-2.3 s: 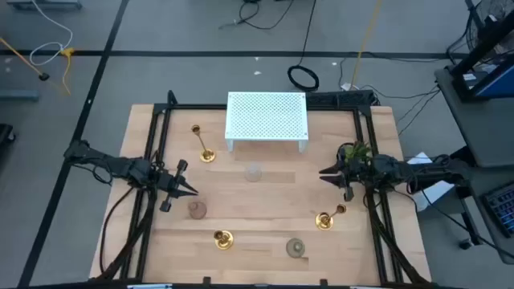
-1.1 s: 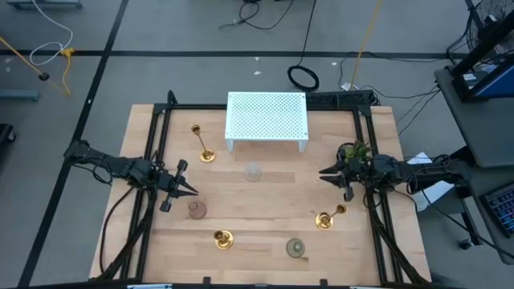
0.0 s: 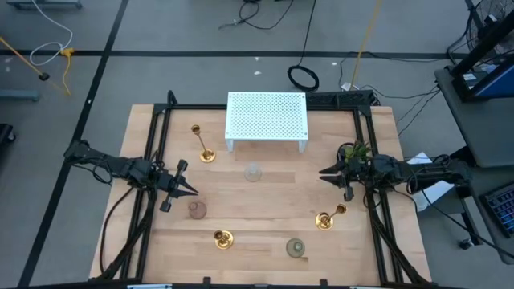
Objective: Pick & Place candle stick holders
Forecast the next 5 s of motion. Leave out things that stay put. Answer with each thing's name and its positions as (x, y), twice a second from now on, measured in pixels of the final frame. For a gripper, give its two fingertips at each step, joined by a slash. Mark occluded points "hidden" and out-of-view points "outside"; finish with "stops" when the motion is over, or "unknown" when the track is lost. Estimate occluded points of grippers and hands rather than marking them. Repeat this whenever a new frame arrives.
robot's left gripper: (199, 194)/(198, 195) (199, 194)/(198, 195) (199, 194)/(198, 195) (199, 194)/(198, 195) (199, 191)/(199, 193) (196, 187)/(196, 189) (201, 164)/(202, 169) (193, 140)/(199, 148) (195, 134)/(202, 141) (198, 132)/(205, 138) (202, 135)/(204, 137)
robot's right gripper: (320, 178)/(319, 174) (320, 178)/(319, 175) (320, 178)/(319, 175) (320, 178)/(319, 175) (320, 178)/(319, 175) (320, 178)/(319, 174) (323, 168)/(323, 163) (324, 157)/(326, 149) (318, 150)/(321, 142) stops

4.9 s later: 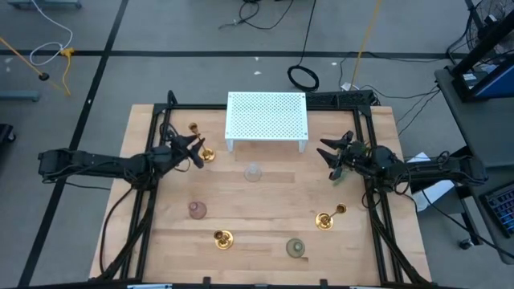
tall gold candlestick holder: (202, 143) (201, 136) (202, 121) (212, 106) (228, 93) (238, 85) stops
robot's left gripper: (201, 135)/(205, 138) (203, 131)/(203, 131) (206, 115)/(206, 116) (232, 98)/(232, 99) (246, 77)/(247, 78) (240, 77)/(241, 77) (240, 80)/(241, 81) (237, 79)/(245, 85) (228, 87)/(236, 95) (225, 134)/(226, 146) (226, 174)/(223, 186)
robot's right gripper: (317, 150)/(320, 143) (317, 150)/(320, 143) (317, 150)/(320, 143) (317, 150)/(320, 143) (315, 152)/(318, 144) (315, 152)/(318, 145) (315, 152)/(318, 145) (314, 153)/(317, 146) (314, 154)/(317, 146) (312, 175)/(311, 167) (323, 203)/(318, 195)

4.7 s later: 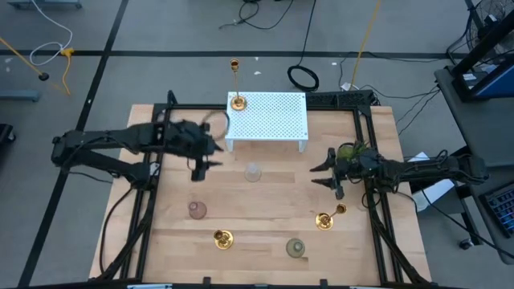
medium gold candlestick holder: (330, 217) (330, 217) (330, 217) (330, 217) (328, 214) (320, 201) (308, 173) (302, 130) (301, 99) (301, 89) (299, 89)
robot's left gripper: (223, 153)/(222, 165) (226, 183)/(222, 195) (228, 191)/(223, 203) (229, 191)/(225, 203) (230, 190)/(226, 202) stops
robot's right gripper: (313, 183)/(311, 174) (330, 210)/(323, 203) (339, 217)/(331, 211) (335, 222)/(327, 215) (330, 220)/(326, 216) (317, 203)/(317, 203) (302, 167)/(302, 166) (298, 114)/(298, 113) (297, 87)/(297, 87) (297, 79)/(297, 78) (295, 81)/(296, 79)

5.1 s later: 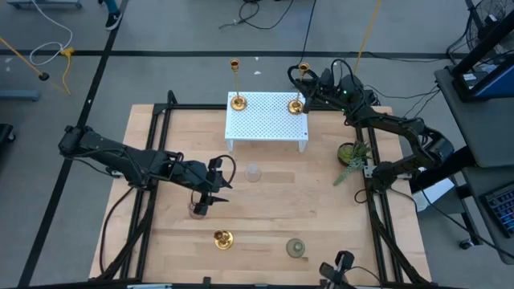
short gold candlestick holder: (222, 238) (222, 238) (222, 238) (222, 238) (222, 238) (225, 235) (234, 224) (245, 211) (255, 198) (259, 190) (262, 181)
robot's left gripper: (232, 188)/(228, 200) (223, 196)/(218, 207) (221, 216)/(215, 227) (222, 225)/(216, 237) (227, 232)/(222, 244) (228, 235)/(228, 236) (240, 221)/(240, 222) (249, 208)/(249, 209) (258, 196)/(258, 197) (264, 181)/(264, 182) (265, 176)/(266, 177)
robot's right gripper: (294, 81)/(296, 79) (297, 93)/(301, 86) (308, 103)/(312, 96) (308, 128)/(311, 120) (306, 143)/(308, 135) (305, 147)/(306, 139) (305, 147)/(306, 139) (305, 147)/(306, 139) (300, 165)/(299, 156) (278, 185)/(276, 175) (267, 184)/(266, 174)

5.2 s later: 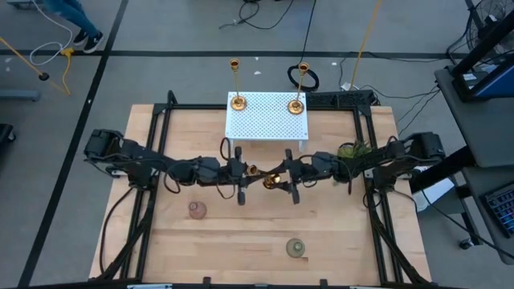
short gold candlestick holder: (263, 177) (271, 178) (271, 179) (271, 178) (277, 163) (276, 142) (265, 117) (265, 101) (267, 96) stops
robot's left gripper: (267, 173)/(267, 174) (276, 175)/(276, 176) (275, 176)/(275, 178) (274, 175)/(274, 180) (266, 169)/(268, 177) (243, 162)/(246, 170) (233, 155)/(238, 162) stops
robot's right gripper: (267, 183)/(266, 173) (267, 181)/(267, 176) (267, 178)/(267, 177) (268, 177)/(268, 176) (275, 162)/(275, 162) (278, 140)/(278, 139) (262, 110)/(262, 109) (263, 98)/(264, 98) stops

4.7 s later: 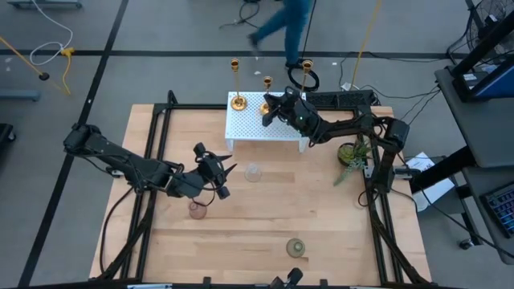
robot's left gripper: (232, 156)/(237, 163) (232, 156)/(237, 163) (232, 156)/(237, 163) (232, 156)/(237, 164) (232, 156)/(237, 164) (232, 156)/(237, 164) (232, 156)/(237, 163) (232, 156)/(237, 163) (234, 167)/(237, 175) (234, 172)/(237, 179) (244, 173)/(247, 181)
robot's right gripper: (265, 95)/(265, 95) (264, 96)/(266, 94) (264, 99)/(268, 96) (267, 102)/(272, 97) (268, 112)/(273, 108) (270, 107)/(271, 107) (268, 104)/(268, 104) (267, 105)/(267, 105) (266, 129)/(266, 129) (284, 154)/(285, 153) (291, 175)/(291, 165)

